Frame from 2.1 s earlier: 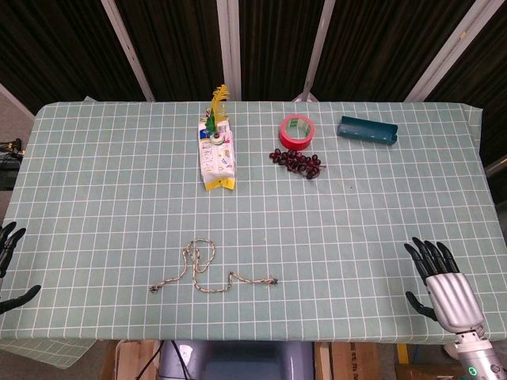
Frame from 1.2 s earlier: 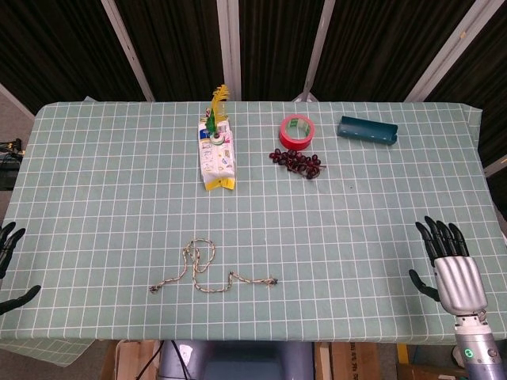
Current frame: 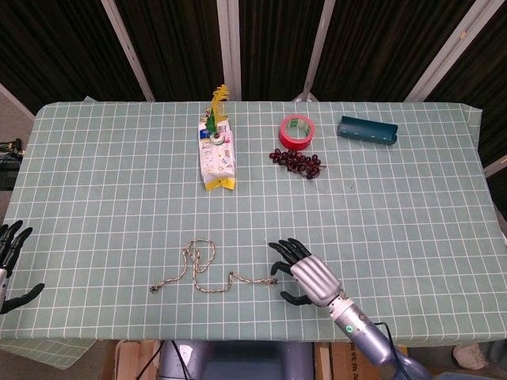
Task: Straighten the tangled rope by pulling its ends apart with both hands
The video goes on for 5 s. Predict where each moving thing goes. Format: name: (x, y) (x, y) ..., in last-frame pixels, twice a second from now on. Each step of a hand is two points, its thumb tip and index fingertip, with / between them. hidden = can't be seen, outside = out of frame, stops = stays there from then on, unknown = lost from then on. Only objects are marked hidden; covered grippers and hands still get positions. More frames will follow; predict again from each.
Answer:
left hand: (44, 284)/(32, 229) (45, 285)/(33, 228) (45, 285)/(34, 229) (46, 285)/(34, 229) (46, 286)/(34, 229) (56, 285)/(48, 232) (84, 282)/(86, 241) (129, 283)/(135, 256) (155, 290)/(159, 264) (166, 290)/(170, 265) (171, 286)/(172, 272)
right hand: (281, 293)/(272, 275) (269, 292)/(262, 276) (263, 288)/(260, 277) (263, 284)/(261, 279) (264, 283)/(263, 279) (266, 282)/(266, 278) (271, 278)/(270, 274) (273, 277)/(273, 273) (276, 278)/(275, 274) (279, 275)/(278, 272) (280, 275)/(280, 271)

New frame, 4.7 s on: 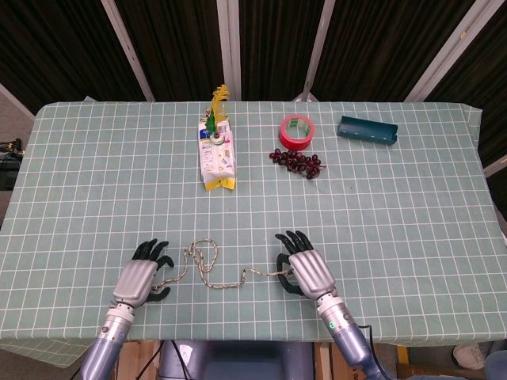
braided rope: (215, 268) (216, 267) (217, 267) (218, 266) (218, 266) (220, 264) (222, 258) (221, 248) (231, 241) (242, 240) (249, 238)
left hand: (170, 288)/(173, 267) (172, 285)/(172, 276) (171, 283)/(171, 277) (172, 282)/(172, 278) (172, 282)/(172, 278) (163, 272)/(164, 268) (147, 256)/(148, 252) (120, 245)/(120, 241) (105, 245)/(105, 241) (101, 247)/(101, 243) (101, 249)/(101, 245)
right hand: (280, 275)/(280, 271) (280, 275)/(280, 271) (282, 274)/(281, 270) (283, 273)/(282, 269) (284, 272)/(284, 268) (290, 269)/(290, 265) (303, 263)/(303, 259) (332, 248)/(332, 244) (364, 232)/(364, 228) (388, 227)/(389, 223) (400, 230)/(401, 226)

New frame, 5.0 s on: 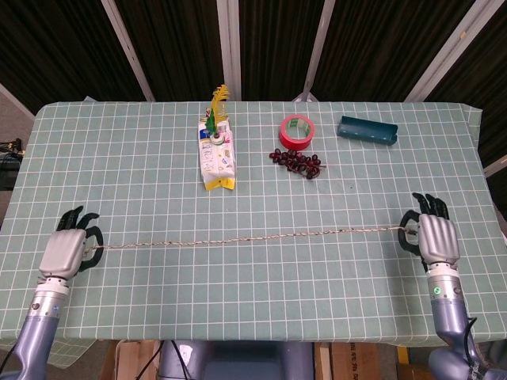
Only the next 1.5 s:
braided rope: (249, 238) (257, 242) (272, 242) (272, 242)
left hand: (101, 249)/(101, 245) (109, 249)/(110, 245) (105, 258)/(108, 226) (82, 269)/(74, 215)
right hand: (400, 230)/(401, 226) (406, 237)/(406, 233) (414, 243)/(420, 207) (405, 261)/(415, 212)

